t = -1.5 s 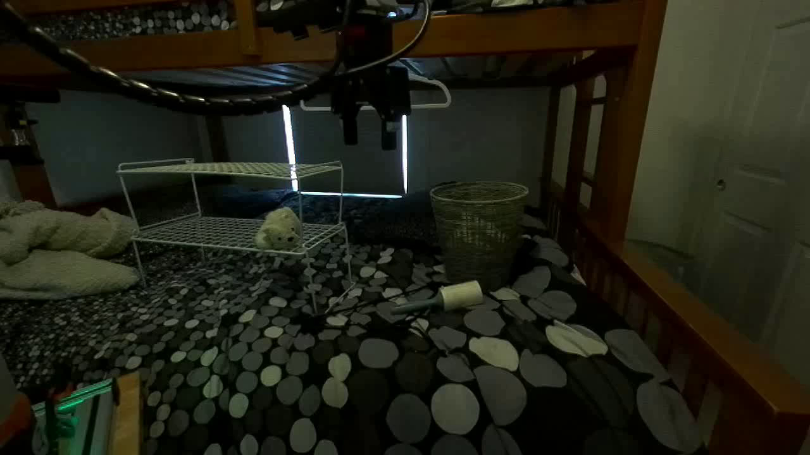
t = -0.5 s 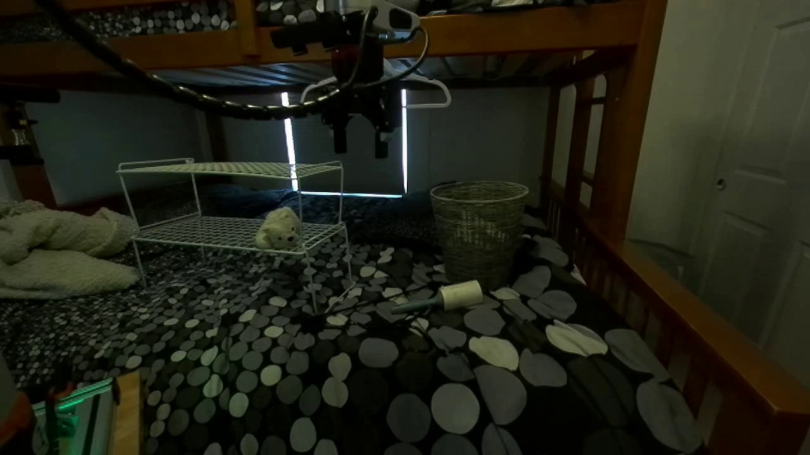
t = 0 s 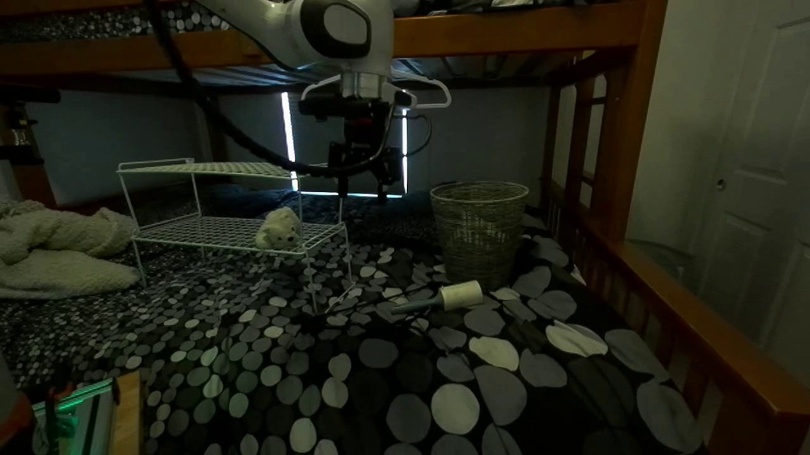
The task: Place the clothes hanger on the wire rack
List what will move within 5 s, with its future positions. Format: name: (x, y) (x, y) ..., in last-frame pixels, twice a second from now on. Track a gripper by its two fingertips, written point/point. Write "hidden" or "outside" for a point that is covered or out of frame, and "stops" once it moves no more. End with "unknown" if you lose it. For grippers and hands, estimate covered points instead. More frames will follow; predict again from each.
black clothes hanger: (382, 307) (382, 307) (382, 307) (382, 307) (382, 307) (382, 307) (382, 307) (382, 308) (382, 310) (373, 314) (354, 322)
gripper: (382, 204)/(345, 198) (408, 245)/(374, 239) (416, 260)/(383, 254) (415, 277)/(383, 270) (418, 307)/(389, 298) (426, 318)/(398, 307) (427, 326)/(405, 318) (420, 325)/(414, 323) (416, 325)/(412, 323) (404, 332)/(399, 331) (383, 344)/(378, 342)

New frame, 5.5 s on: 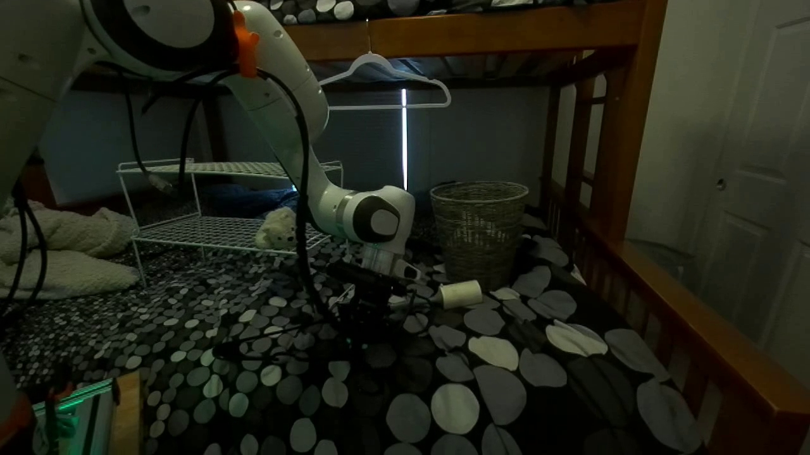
black clothes hanger: (329, 332) (330, 324) (337, 293) (319, 230) (293, 181) (263, 160) (245, 160) (244, 163) (249, 165) stops
gripper: (359, 358)/(354, 356) (363, 341)/(357, 339) (377, 307)/(371, 305) (379, 235)/(372, 235) (341, 172)/(335, 173) (314, 158)/(308, 159) (295, 163)/(289, 164) (283, 166)/(278, 167) (285, 159)/(280, 160) (294, 158)/(277, 160) (302, 143)/(272, 148)

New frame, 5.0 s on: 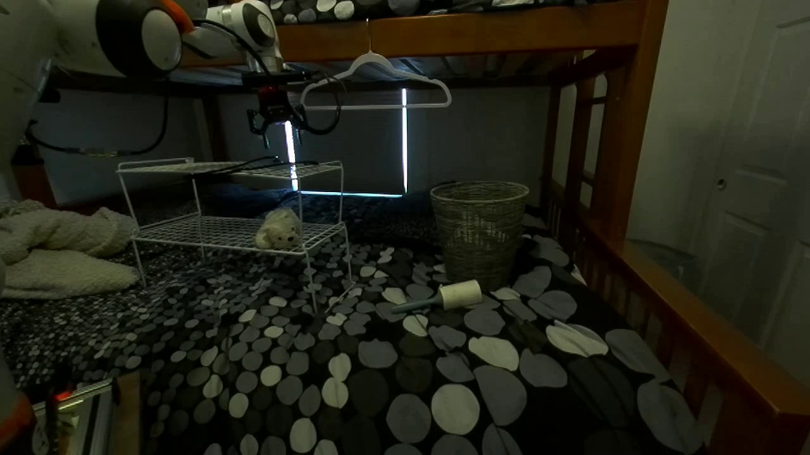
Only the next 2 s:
gripper: (302, 143)/(272, 148) (305, 101)/(272, 108) (302, 90)/(269, 92) (303, 103)/(274, 98) (288, 170)/(266, 157)

